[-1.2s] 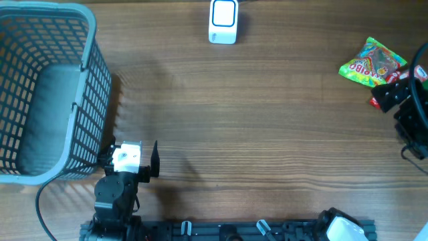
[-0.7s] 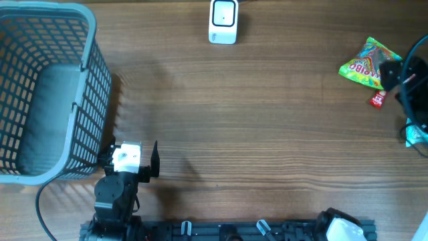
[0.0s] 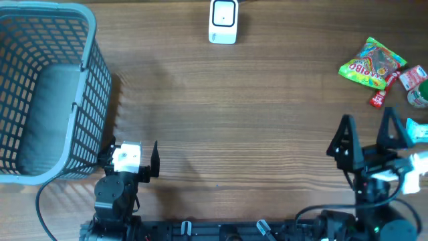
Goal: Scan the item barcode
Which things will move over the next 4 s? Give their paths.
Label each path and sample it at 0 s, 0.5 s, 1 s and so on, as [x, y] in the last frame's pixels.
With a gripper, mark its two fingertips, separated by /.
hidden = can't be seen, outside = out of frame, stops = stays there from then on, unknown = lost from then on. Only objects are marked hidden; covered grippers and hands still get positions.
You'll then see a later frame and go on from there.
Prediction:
robot's left gripper: [117, 138]/[153, 142] [117, 138]/[153, 142] [117, 138]/[153, 142] [117, 138]/[153, 142] [115, 125]/[154, 131] [111, 123]/[150, 127] [113, 128]/[149, 127] stops
robot's right gripper: [348, 114]/[388, 107] [340, 113]/[364, 119] [314, 121]/[348, 123] [310, 123]/[346, 122] stops

